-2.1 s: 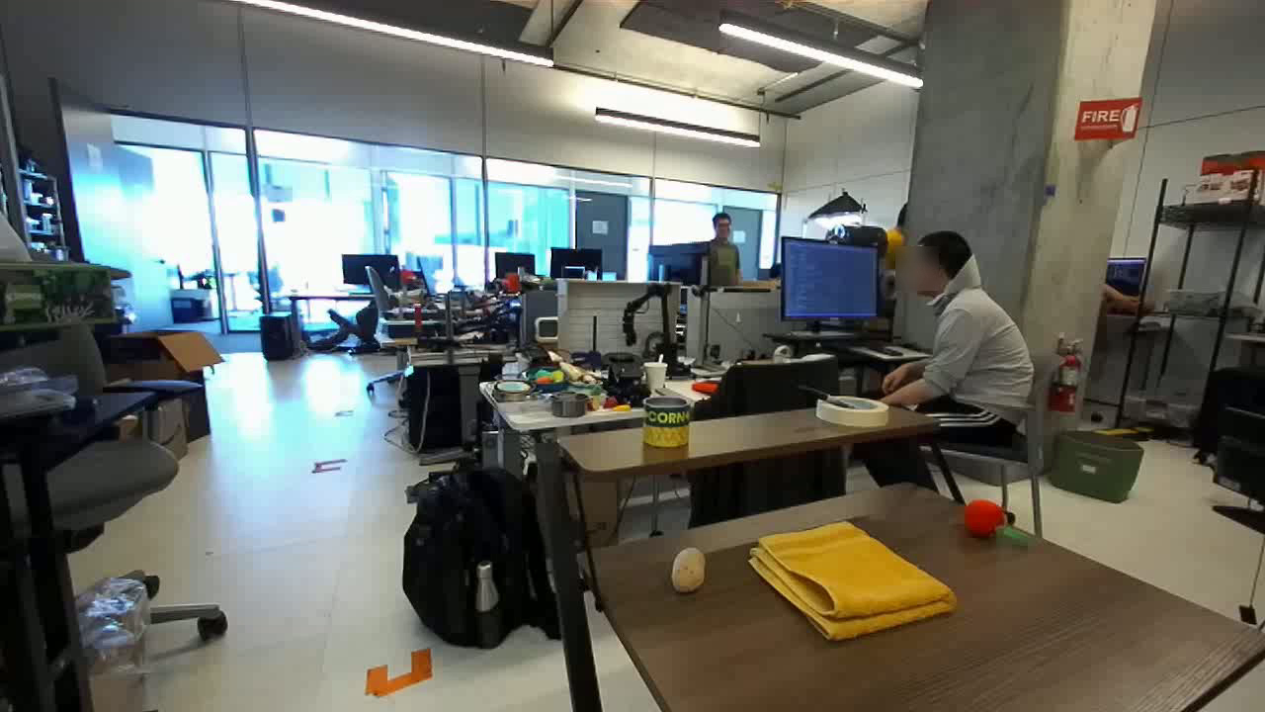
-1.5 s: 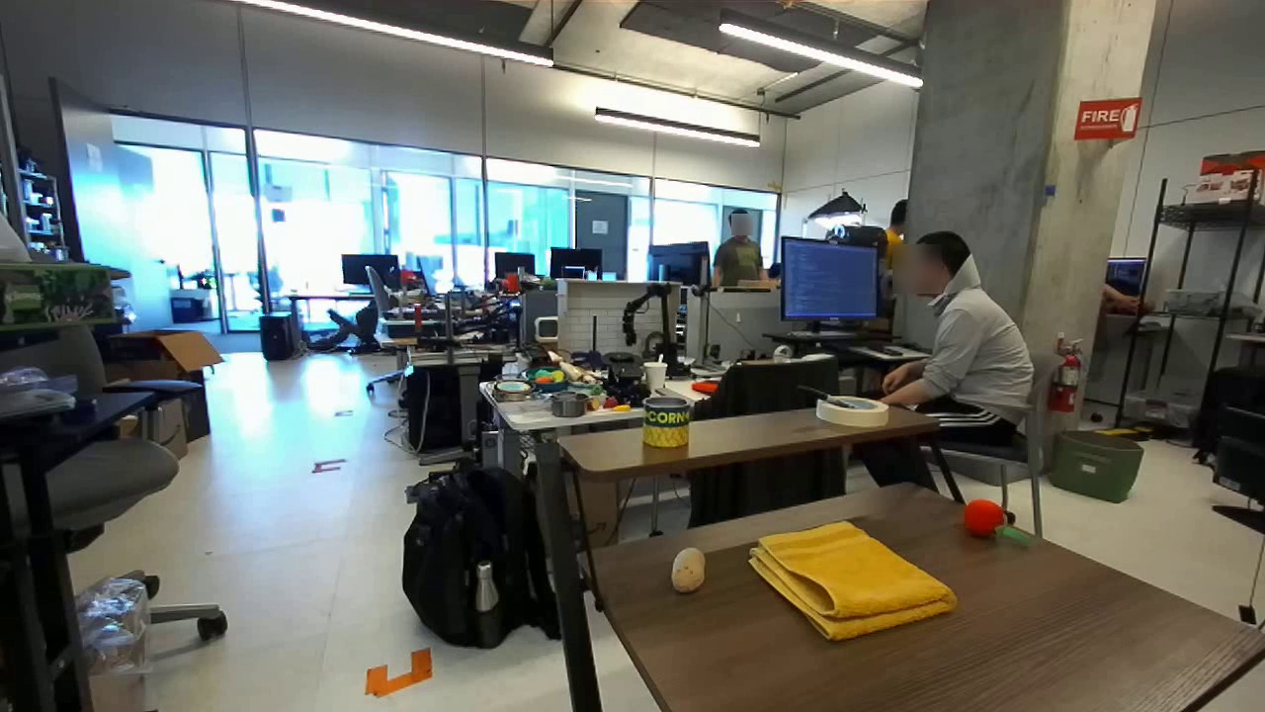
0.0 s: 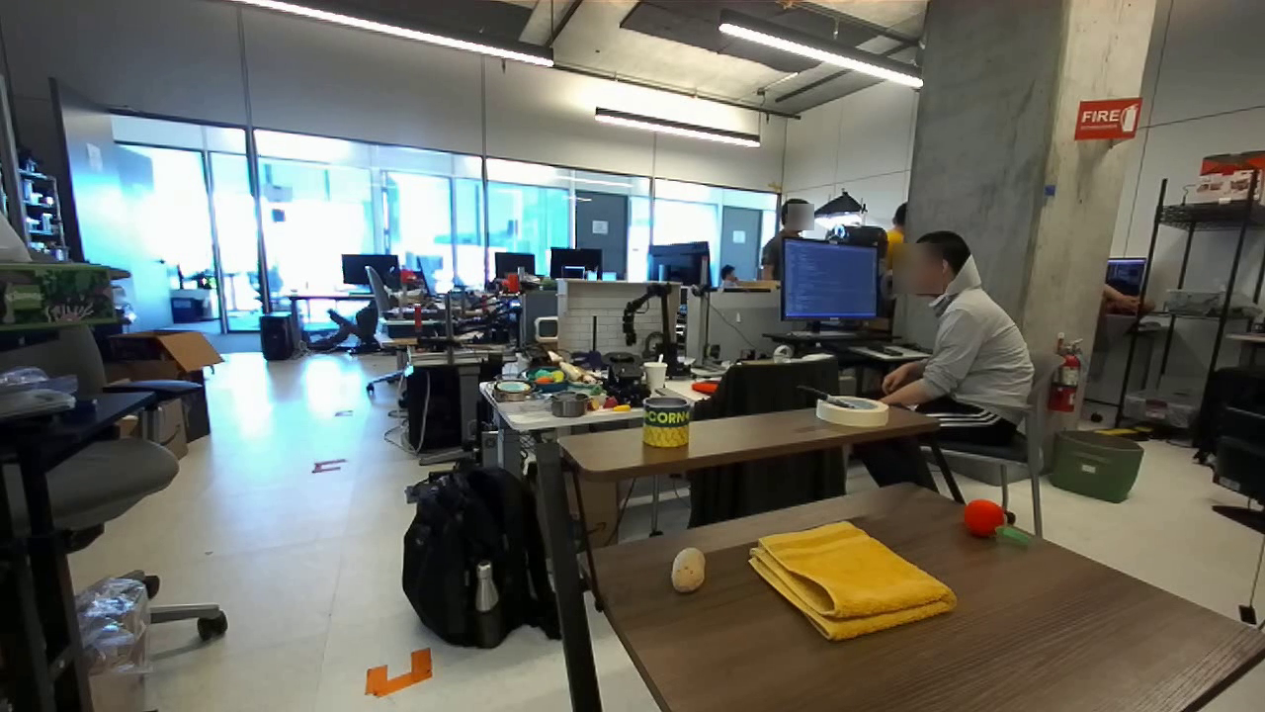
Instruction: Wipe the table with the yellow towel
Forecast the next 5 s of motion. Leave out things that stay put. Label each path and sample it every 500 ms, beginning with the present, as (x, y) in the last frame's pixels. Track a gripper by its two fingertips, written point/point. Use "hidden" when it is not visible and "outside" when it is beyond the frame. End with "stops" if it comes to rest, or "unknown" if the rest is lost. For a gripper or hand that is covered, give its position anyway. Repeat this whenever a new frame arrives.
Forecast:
gripper: outside outside outside outside (1190, 355)/(1049, 323) (1175, 356)/(1034, 324) (1158, 363)/(1027, 336) (1095, 427)/(1008, 428) (1100, 452)/(1007, 448) (1039, 494)/(953, 490) (974, 526)/(896, 520)

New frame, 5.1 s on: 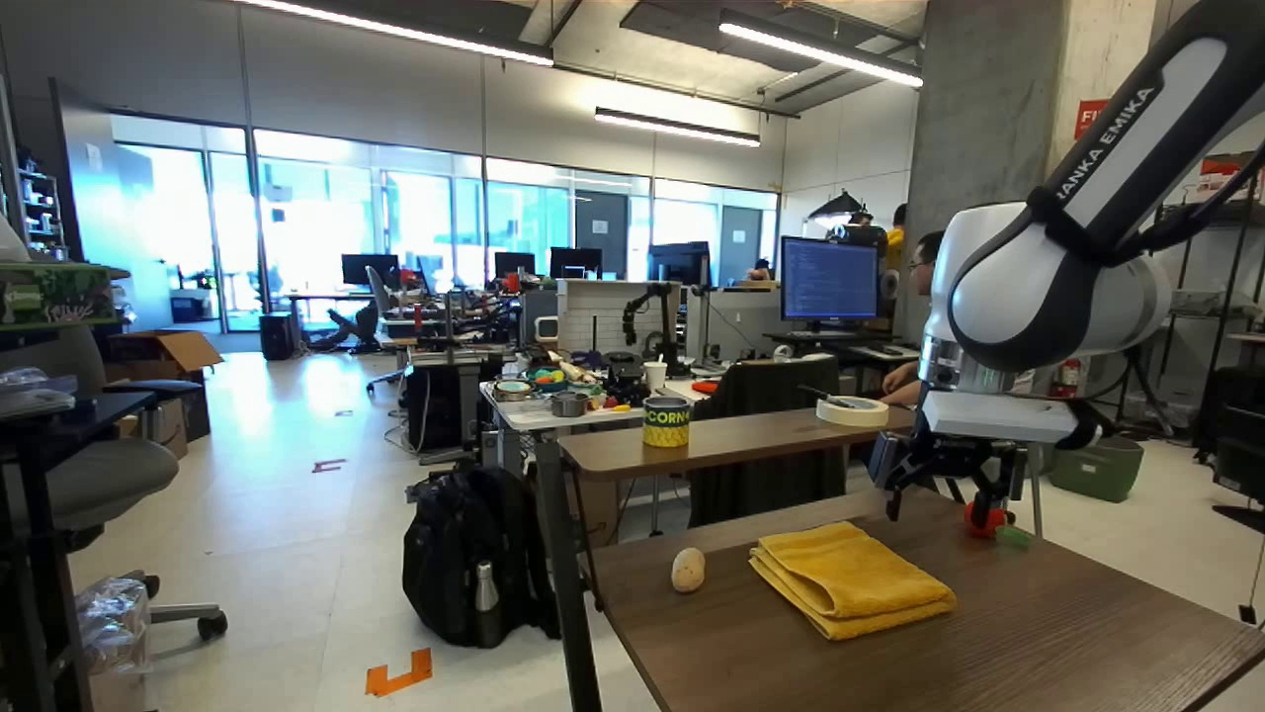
yellow towel: (850, 579) (850, 579) (849, 582) (861, 584) (914, 570) (934, 582) (903, 615) (891, 624) (880, 631) (867, 634) (842, 645)
gripper: (974, 525)/(895, 518) (968, 504)/(892, 498) (922, 550)/(846, 546) (910, 590)/(835, 591) (994, 582)/(918, 578) (1004, 591)/(925, 584) (954, 590)/(870, 598) (959, 583)/(873, 593) (903, 596)/(824, 603) (881, 608)/(803, 613) (819, 621)/(740, 639)

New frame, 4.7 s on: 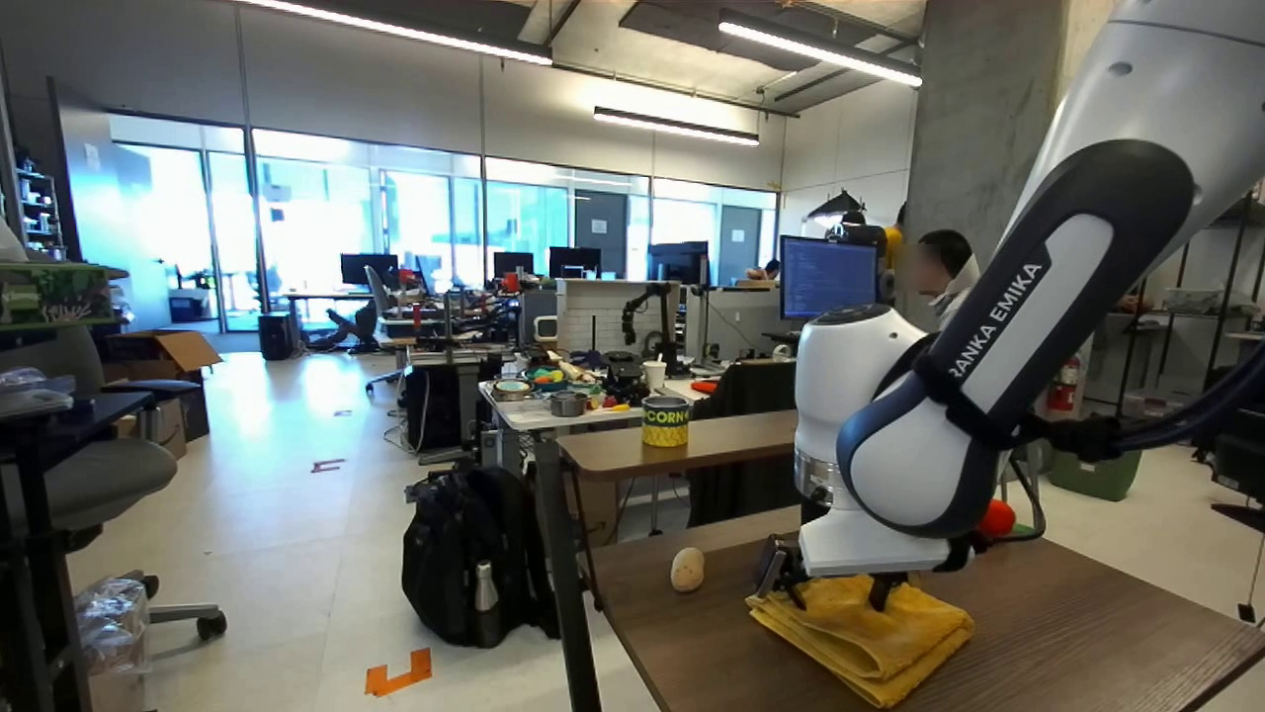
yellow towel: (862, 635) (826, 655) (789, 674) (807, 696) (806, 678) (828, 652) (959, 643) (990, 680) stops
beige toy potato: (688, 570) (691, 576) (694, 583) (717, 596) (727, 592) (737, 584) (759, 578) stops
gripper: (875, 610)/(798, 617) (745, 646)/(660, 677) (788, 707)/outside outside outside (817, 663)/(817, 663) (1005, 675)/(1005, 675) outside outside (1015, 648)/(927, 685) (1027, 684)/outside

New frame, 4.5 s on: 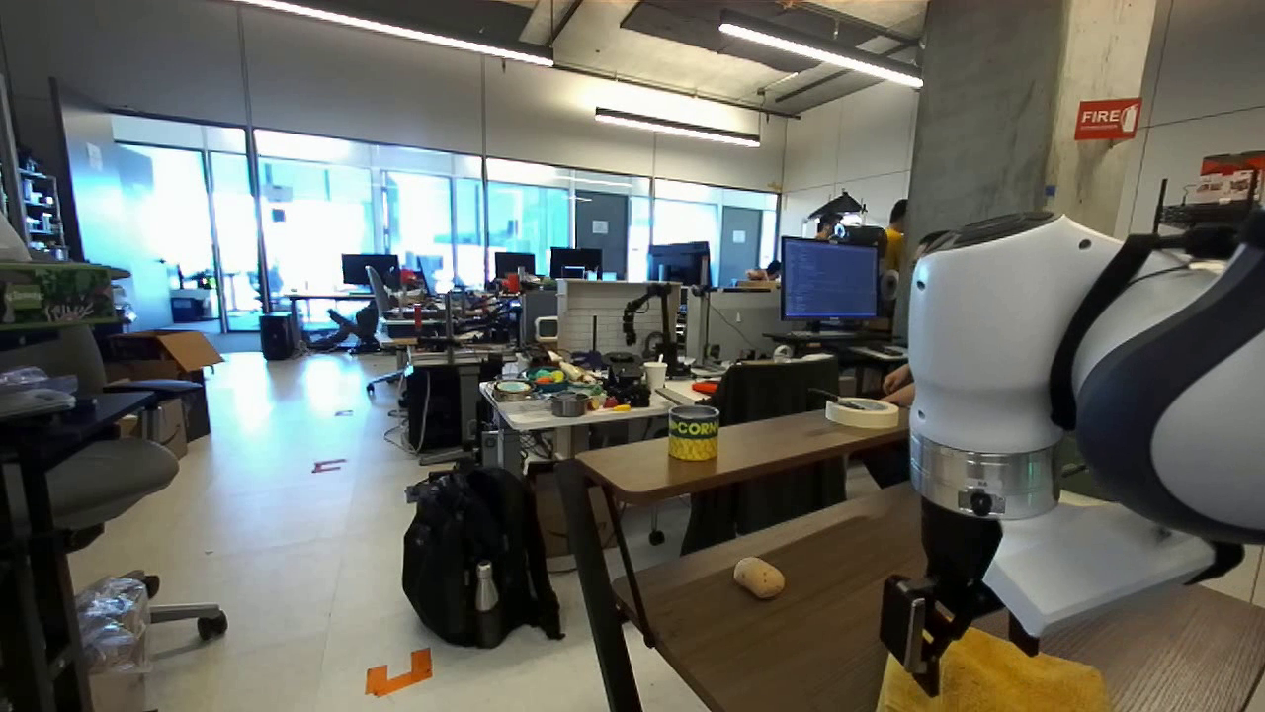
yellow towel: (992, 692) (988, 688) (983, 683) (958, 690) (950, 692) (947, 694) (1021, 686) (1119, 689) (1148, 682) (1132, 671) (1135, 668)
gripper: (1017, 645)/(928, 682) (1028, 692)/outside outside outside outside outside outside outside outside/(1084, 710) (1119, 707)/(1008, 654) (1132, 705)/(1021, 652)

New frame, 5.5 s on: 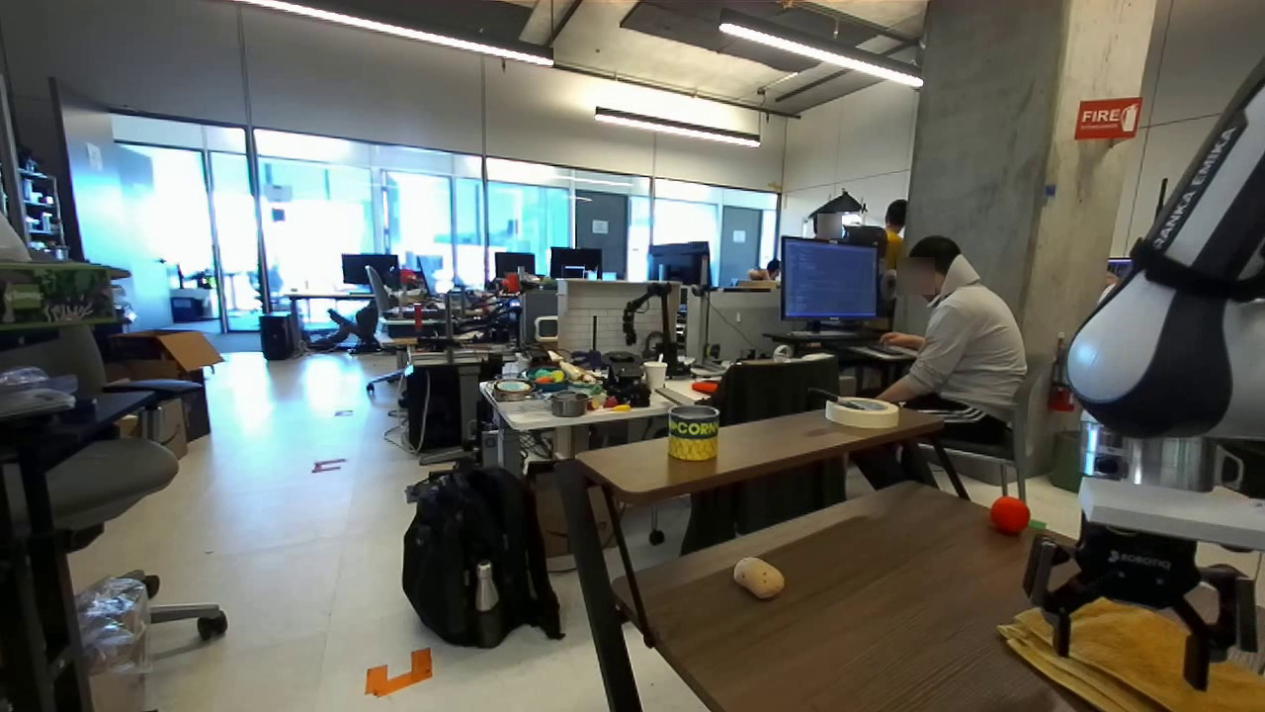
yellow towel: (1138, 665) (1138, 665) (1141, 652) (1146, 622) (1109, 608) (1003, 616) (965, 608) (1009, 599) (1021, 635) (1026, 645) (1026, 645)
gripper: (1191, 685)/(1067, 656) (1240, 630)/(1119, 629) (1171, 699)/(1055, 669) (1121, 649)/(1026, 610) (1140, 639)/(1050, 593) (976, 660)/(893, 611) (947, 644)/(872, 600) (1001, 631)/(929, 587) (1009, 667)/(916, 624) (1050, 544)/(956, 513) (1114, 499)/(1029, 467)

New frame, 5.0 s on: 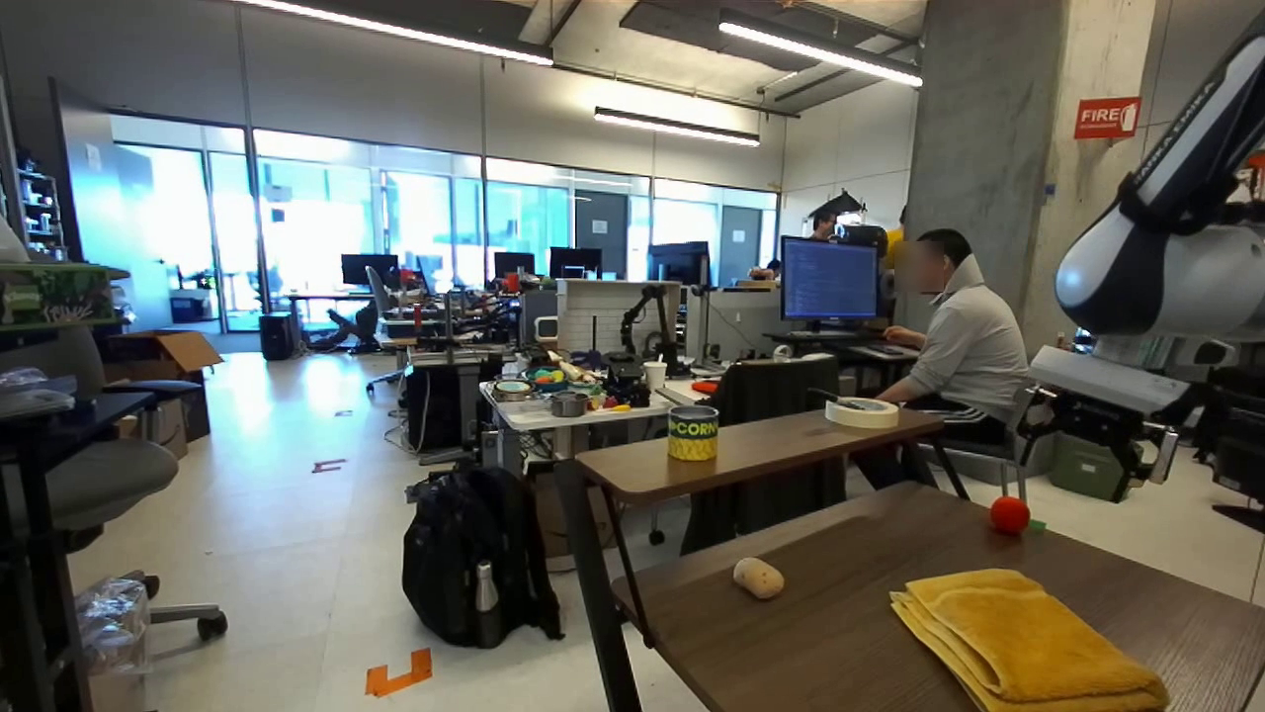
red plush radish with green stem: (1014, 518) (1014, 518) (1014, 518) (1014, 518) (1007, 515) (981, 501) (892, 478) (815, 560) (818, 608) (853, 619) (866, 622)
gripper: (1114, 499)/(1029, 467) (1116, 508)/(1031, 476) (1088, 501)/(1018, 467) (1067, 521)/(1007, 486) (1018, 528)/(975, 497) (994, 520)/(980, 509) (888, 476)/(880, 469) (805, 573)/(794, 566) (797, 624)/(783, 617) (887, 595)/(820, 573) (1021, 567)/(929, 546)

